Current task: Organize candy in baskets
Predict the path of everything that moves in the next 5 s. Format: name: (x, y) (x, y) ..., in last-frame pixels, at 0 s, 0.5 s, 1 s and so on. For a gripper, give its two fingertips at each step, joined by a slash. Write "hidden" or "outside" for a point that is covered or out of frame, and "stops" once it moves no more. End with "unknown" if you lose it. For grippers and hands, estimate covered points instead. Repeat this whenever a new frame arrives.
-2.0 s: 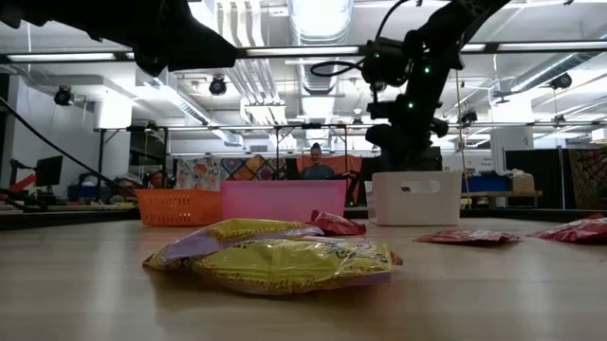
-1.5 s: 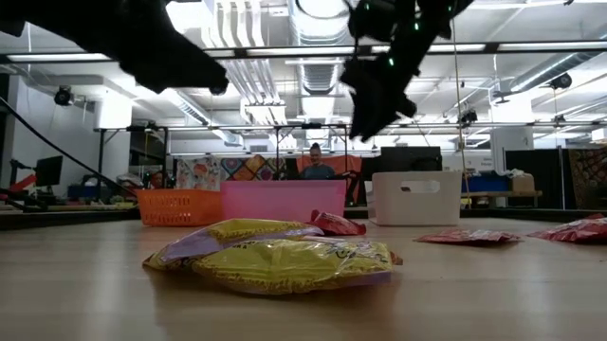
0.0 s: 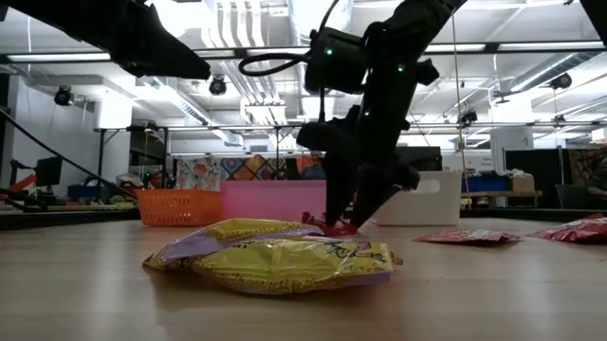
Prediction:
red candy packet: (330, 224) (320, 200) (310, 176) (291, 148) (261, 111) (237, 83) (238, 87) (255, 139) (283, 223) stops
robot's left gripper: (207, 73)/(207, 69) (213, 79)/(214, 75) (215, 60)/(214, 49) (214, 62)/(213, 52) (214, 56)/(210, 49) (225, 67)/(225, 63) (223, 72)/(223, 71) (215, 68)/(215, 68) (195, 91)/(194, 90) (198, 122)/(197, 121) (205, 121)/(204, 119)
robot's right gripper: (331, 224)/(352, 228) (327, 229)/(336, 231) (328, 201)/(329, 201) (274, 108)/(274, 108) (256, 80)/(257, 80) (256, 83)/(257, 83) (256, 82)/(256, 82) (255, 81)/(255, 81) (264, 100)/(265, 100) (294, 180)/(295, 179) (289, 224)/(295, 217)

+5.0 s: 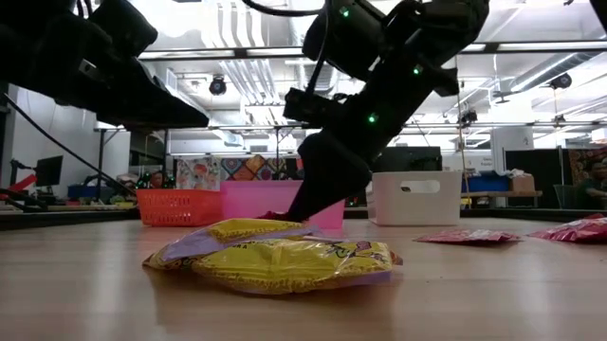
red candy packet: (283, 223) (280, 217) (270, 186) (260, 155) (262, 149) (265, 144) (239, 79) (227, 3) (226, 7) (225, 10) (226, 16)
robot's left gripper: (205, 121)/(204, 119) (206, 120)/(205, 118) (219, 130)/(219, 118) (246, 140)/(247, 122) (267, 146)/(270, 138) (263, 135)/(264, 135) (228, 66)/(228, 66) outside outside outside (219, 6)/(219, 6)
robot's right gripper: (289, 224)/(295, 217) (294, 229)/(295, 229) (288, 173)/(288, 173) (285, 158)/(285, 158) (289, 161)/(289, 160) (288, 149)/(287, 139) (284, 80)/(292, 77) outside/(234, 17) (226, 1)/(231, 20) (229, 20)/(229, 21) (232, 43)/(232, 44)

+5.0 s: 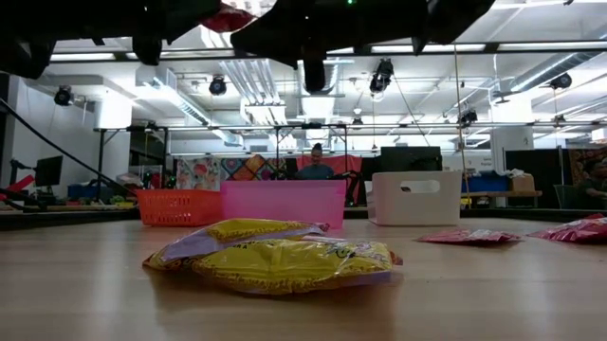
red candy packet: (226, 16) (223, 6) (224, 7) (224, 8) (222, 16) (219, 32) (226, 33) (226, 35) (227, 37) (228, 33) (227, 30)
robot's left gripper: (219, 6)/(219, 6) outside outside outside (214, 7)/(214, 7) (213, 22)/(213, 22) (221, 27)/(221, 27) (222, 27)/(222, 27) (224, 34)/(224, 34) (222, 28)/(222, 28) (223, 25)/(223, 24)
robot's right gripper: (232, 43)/(232, 44) outside/(227, 26) outside/(227, 12) (227, 7)/(227, 9) (228, 38)/(228, 39) (235, 11)/(237, 9) (227, 9)/(232, 1) (227, 25)/(230, 20) (226, 41)/(226, 41) (234, 20)/(234, 19) (227, 16)/(230, 7)

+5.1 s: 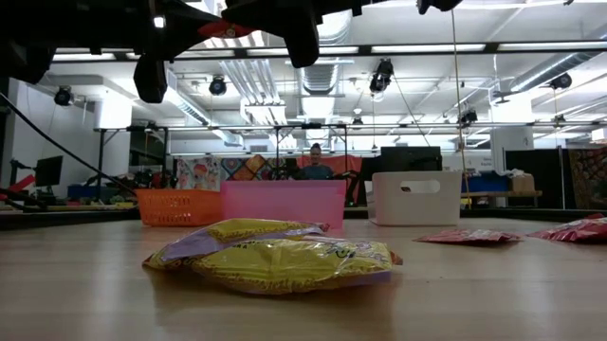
red candy packet: (227, 29) (228, 22) (227, 27) (216, 48) (206, 69) (218, 109) (213, 147) (193, 172) (188, 178) (183, 184) hidden
robot's left gripper: (223, 25)/(223, 24) (225, 12)/(225, 12) (226, 15)/(226, 15) (225, 12)/(225, 12) (207, 55)/(207, 55) (205, 91)/(205, 91) (214, 142)/(214, 142) (191, 170)/(191, 170) (195, 173)/(199, 172) (186, 178)/(197, 175) (180, 169)/(193, 165)
robot's right gripper: (224, 15)/(227, 6) (227, 25)/(228, 19) (230, 38)/(230, 37) (240, 54)/(240, 54) (270, 55)/(270, 55) (277, 56)/(278, 56) (280, 62)/(280, 62) (281, 65)/(281, 65) stops

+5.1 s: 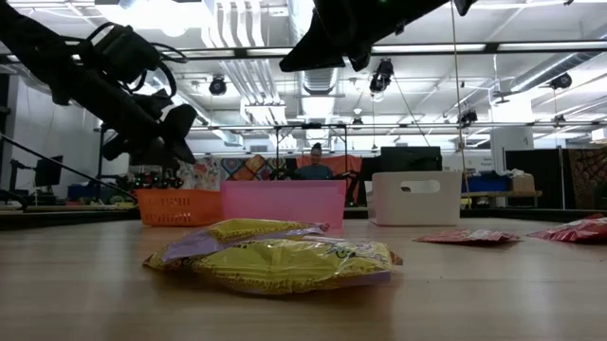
robot's left gripper: (179, 167)/(192, 163) (193, 139)/(202, 128) (202, 101)/(205, 84) (203, 85)/(202, 65) (207, 86)/(207, 67) (208, 88)/(208, 70) stops
robot's right gripper: (282, 69)/(283, 70) (289, 98)/(289, 99) (323, 158)/(323, 158) (327, 162)/(329, 164) (327, 169)/(329, 171) (326, 202)/(328, 203) (319, 195)/(320, 197) (280, 164)/(283, 168) (314, 178)/(325, 182) (314, 215)/(329, 215) (316, 238)/(322, 237)

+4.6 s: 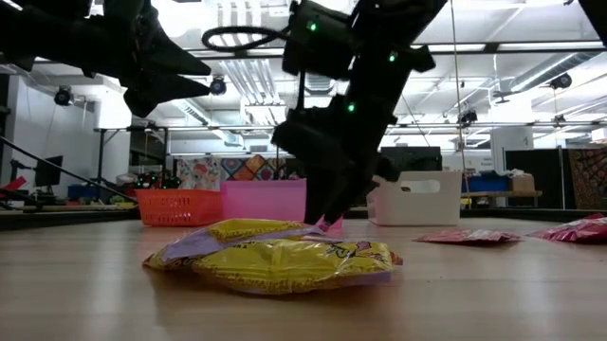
small pink candy packet: (307, 230) (306, 232) (308, 217) (298, 131) (389, 147) (392, 160) (392, 165) hidden hidden hidden hidden
robot's left gripper: (208, 89)/(209, 73) (208, 89)/(209, 74) (207, 90)/(209, 74) (207, 90)/(209, 75) (208, 88)/(210, 72) (208, 87)/(210, 71) (208, 87)/(210, 70) (205, 85)/(203, 63) (168, 133)/(168, 105) (108, 153)/(113, 124) outside
robot's right gripper: (310, 222)/(326, 222) (319, 238)/(321, 238) (323, 213)/(324, 213) (319, 124)/(319, 125) (413, 131)/(414, 131) (413, 162)/(413, 162) (408, 163)/(409, 162) (389, 148)/(393, 149) (382, 134)/(383, 140) (365, 124)/(365, 130) (360, 123)/(360, 129)

